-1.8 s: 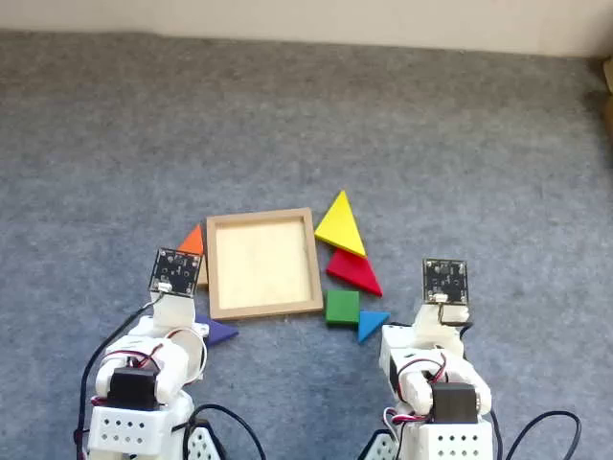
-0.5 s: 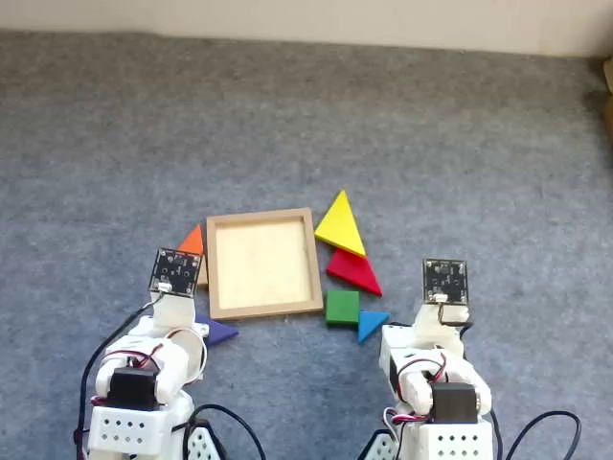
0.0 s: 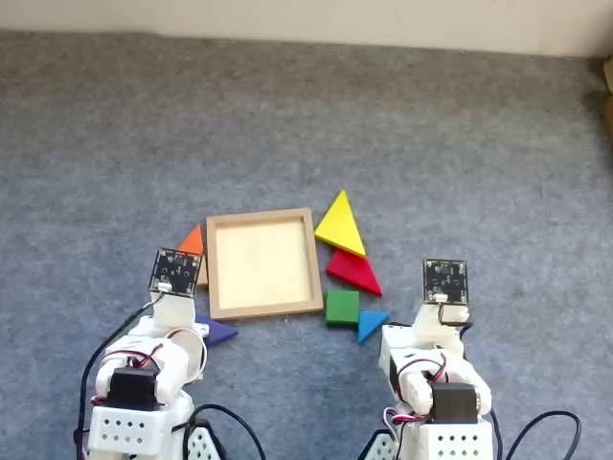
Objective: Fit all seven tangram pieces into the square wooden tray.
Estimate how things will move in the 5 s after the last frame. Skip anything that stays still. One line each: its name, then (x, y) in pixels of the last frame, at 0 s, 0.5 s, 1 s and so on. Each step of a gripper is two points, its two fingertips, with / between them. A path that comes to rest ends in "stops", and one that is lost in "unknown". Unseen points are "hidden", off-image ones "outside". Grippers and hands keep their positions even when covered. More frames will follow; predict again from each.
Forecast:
right gripper: (424, 316)/(434, 316) (424, 316)/(434, 316) (454, 289)/(465, 291) (441, 264)/(452, 264) (421, 243)/(433, 241) (372, 244)/(387, 239) (327, 265)/(360, 251) (325, 272)/(367, 254) (331, 274)/(372, 257) (332, 267)/(373, 253) (331, 264)/(372, 250)

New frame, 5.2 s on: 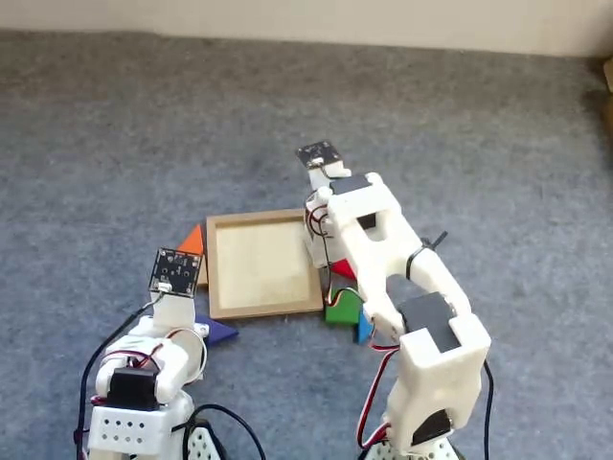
red triangle: (353, 265) (353, 265) (354, 266) (355, 270) (362, 273) (377, 262) (356, 259) (290, 264) (286, 265) (289, 264) (291, 264)
right gripper: (331, 264)/(372, 250) (332, 268)/(370, 254) (333, 269)/(370, 255) (334, 271)/(369, 256) (340, 273)/(374, 259) (354, 261)/(389, 249) (334, 257)/(369, 244) (267, 264)/(301, 250) (263, 264)/(299, 254) (265, 263)/(300, 251) (267, 262)/(301, 247)

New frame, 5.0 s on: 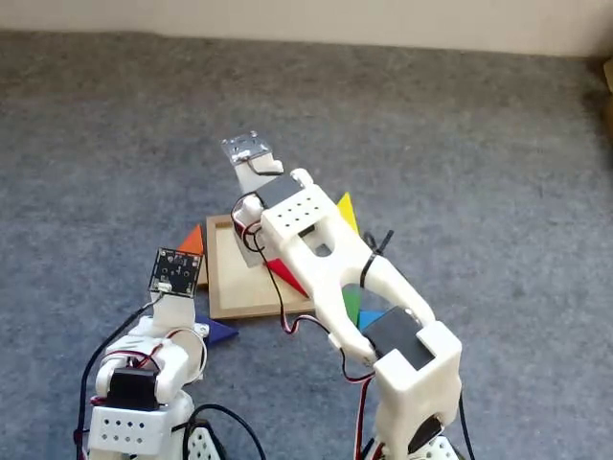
yellow triangle: (343, 231) (343, 231) (343, 231) (343, 231) (343, 231) (352, 234) (361, 237) (367, 239) (368, 239) (370, 236) (363, 227)
right gripper: (267, 262)/(301, 247) (278, 259)/(313, 245) (303, 235)/(339, 223) (324, 216)/(364, 209) (321, 224)/(362, 217) (327, 235)/(366, 219) (334, 245)/(371, 222) (339, 251)/(374, 224) (341, 251)/(375, 225) (342, 249)/(376, 226) (329, 231)/(368, 218)

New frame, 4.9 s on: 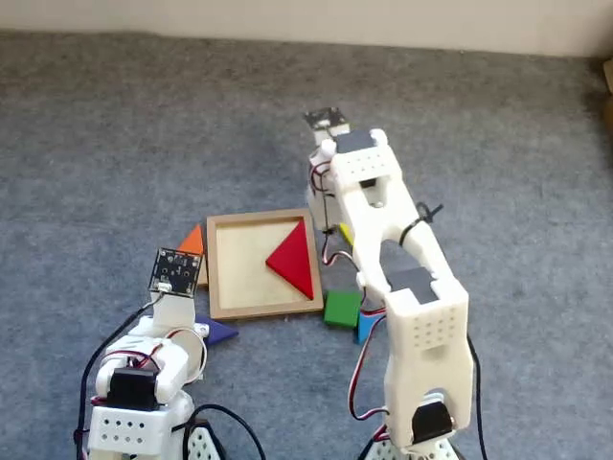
yellow triangle: (364, 228) (361, 225) (359, 223) hidden hidden hidden hidden hidden (371, 241) stops
right gripper: (329, 232)/(369, 218) (325, 225)/(366, 216) (321, 228)/(364, 222) (324, 236)/(367, 231) (330, 229)/(374, 226) (330, 220)/(375, 221) (336, 223)/(380, 224) (338, 230)/(382, 228) stops

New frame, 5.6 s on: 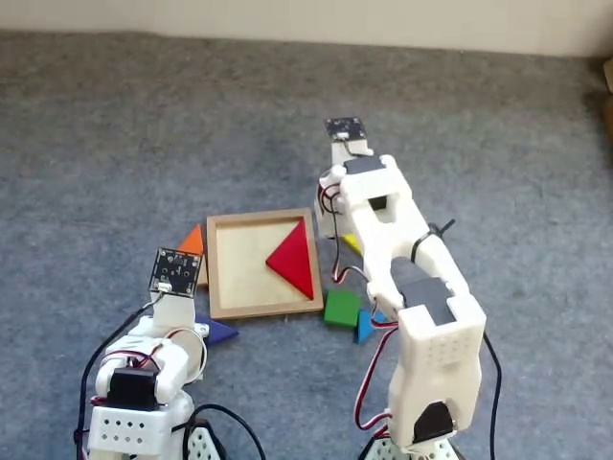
right gripper: (336, 235)/(379, 228) (337, 236)/(380, 230) (338, 238)/(381, 231) (339, 238)/(381, 226) (338, 225)/(380, 213) (335, 225)/(379, 218) (333, 231)/(377, 223) (331, 236)/(375, 228) (331, 240)/(374, 231) (329, 234)/(371, 219) (335, 228)/(378, 217)

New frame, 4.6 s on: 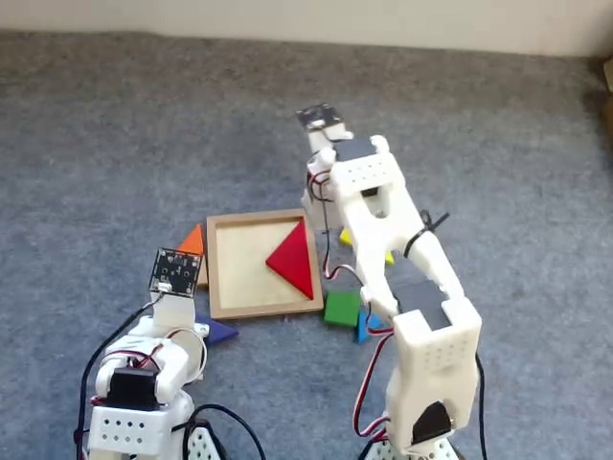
yellow triangle: (367, 238) (367, 238) (367, 238) (367, 238) (367, 238) (368, 238) (361, 234) (327, 235) (282, 234) (264, 234) (257, 233)
right gripper: (329, 232)/(371, 217) (337, 227)/(379, 217) (336, 231)/(378, 219) (337, 241)/(378, 227) (338, 241)/(377, 227) (342, 241)/(374, 226) (334, 239)/(366, 222) (302, 246)/(329, 223) (268, 262)/(282, 227) (263, 263)/(268, 225) (259, 260)/(263, 221)

